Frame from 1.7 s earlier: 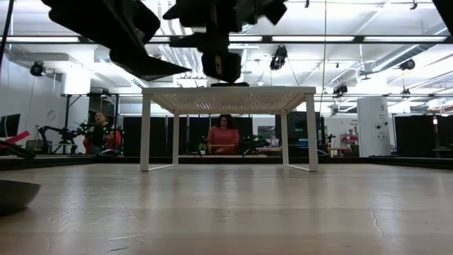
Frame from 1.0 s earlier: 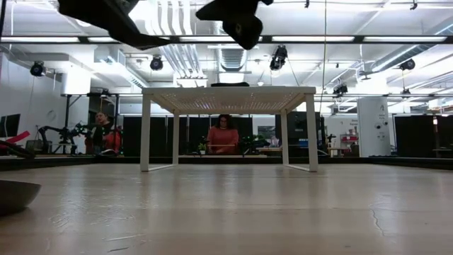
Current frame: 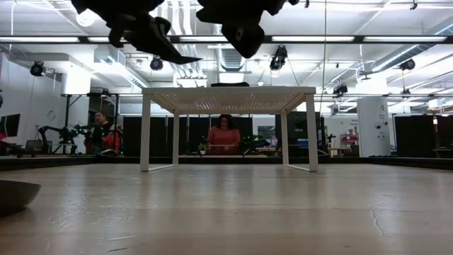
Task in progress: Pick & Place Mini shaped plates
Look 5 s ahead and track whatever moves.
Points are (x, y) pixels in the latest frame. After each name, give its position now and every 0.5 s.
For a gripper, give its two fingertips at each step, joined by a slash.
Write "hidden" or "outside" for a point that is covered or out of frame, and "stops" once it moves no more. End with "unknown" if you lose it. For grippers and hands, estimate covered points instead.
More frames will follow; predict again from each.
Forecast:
black teardrop mini plate: (180, 59) (186, 72) (187, 86) (188, 88) (188, 88) (188, 88) (188, 88) (188, 88) hidden hidden hidden
robot's left gripper: (176, 55)/(176, 55) (196, 67)/(196, 67) (182, 81)/(182, 81) (183, 82)/(183, 82) (184, 82)/(182, 83) (176, 66)/(175, 64) (169, 42)/(167, 38) outside outside outside outside
robot's right gripper: (201, 6)/(200, 16) outside/(192, 3) outside/(193, 3) outside outside outside/(192, 4) (187, 11)/(188, 20) (176, 61)/(180, 71) (101, 70)/(108, 84) (49, 152)/(74, 181) (45, 157)/(76, 188)

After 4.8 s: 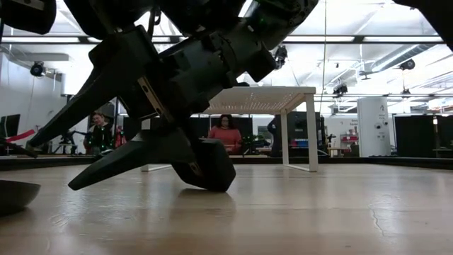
robot's right gripper: (44, 152)/(76, 185) (45, 159)/(75, 189) (40, 168)/(72, 196) (20, 166)/(55, 195) (35, 166)/(71, 190) (17, 120)/(46, 143) (60, 133)/(83, 149) (2, 168)/(34, 184) outside/(28, 184) outside/(11, 187) outside

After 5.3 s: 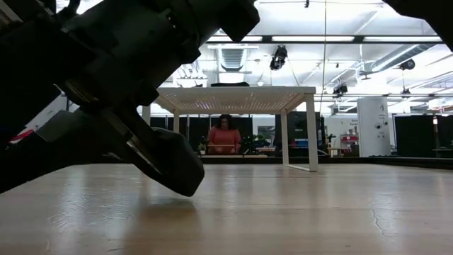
black teardrop mini plate: hidden hidden (74, 110) (66, 77) (67, 70) (69, 74) (65, 77) (60, 77) (109, 142) (138, 181) (139, 183)
robot's left gripper: outside outside outside (10, 38)/outside (34, 38)/outside (42, 46)/(8, 39) (45, 60)/(39, 59) (34, 60)/(34, 60) (34, 70)/(34, 70) (24, 83)/(24, 83) (38, 81)/(18, 81)
robot's right gripper: outside (75, 183)/(76, 183) (122, 117)/(122, 117) (108, 90)/(108, 90) (102, 81)/(103, 81) (103, 87)/(103, 87) (94, 80)/(94, 80) (93, 77)/(93, 77) (80, 48)/(98, 71) (125, 79)/(149, 107) (169, 141)/(182, 150)

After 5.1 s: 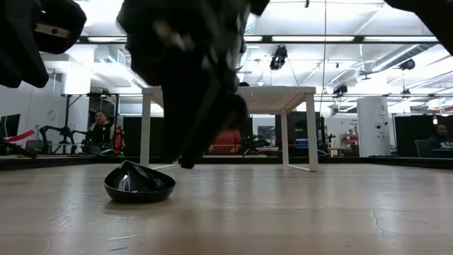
black teardrop mini plate: (139, 183) (139, 183) (140, 183) (132, 165) (107, 120) (82, 75) (60, 40) (42, 20) (38, 16) (34, 19) hidden
robot's left gripper: (40, 79)/(19, 78) (37, 78)/(16, 77) (37, 78)/(15, 77) (36, 79)/(14, 77) (41, 34)/(15, 28) (27, 22)/outside (27, 23)/outside (29, 22)/outside (21, 12)/outside outside outside
robot's right gripper: (173, 153)/(187, 161) (155, 161)/(174, 169) (155, 171)/(171, 177) (160, 181)/(160, 182) (137, 128)/(138, 128) (105, 85)/(105, 85) (94, 74)/(94, 74) (83, 40)/(83, 40) (64, 22)/(64, 22) (64, 25)/(65, 26) outside/(66, 2)

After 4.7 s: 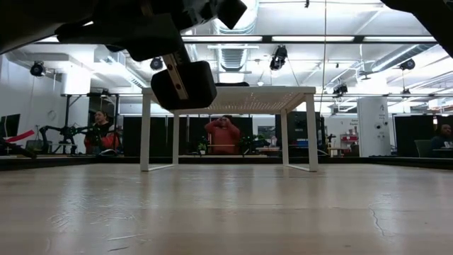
robot's right gripper: (63, 25)/(63, 25) outside outside outside outside outside outside stops

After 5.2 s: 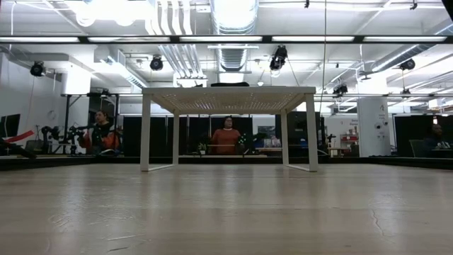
black teardrop mini plate: hidden hidden hidden hidden hidden (151, 6) (169, 23) (182, 37) (181, 39) (180, 43) (177, 35)
robot's left gripper: outside outside outside outside outside outside outside outside (165, 19)/(157, 17) (167, 28)/(163, 26) (166, 29)/(166, 29)
robot's right gripper: outside outside outside outside outside outside (175, 17)/(175, 17) (179, 27)/(179, 27) (179, 28)/(179, 28) (178, 30)/(178, 30) (174, 26)/(174, 26)

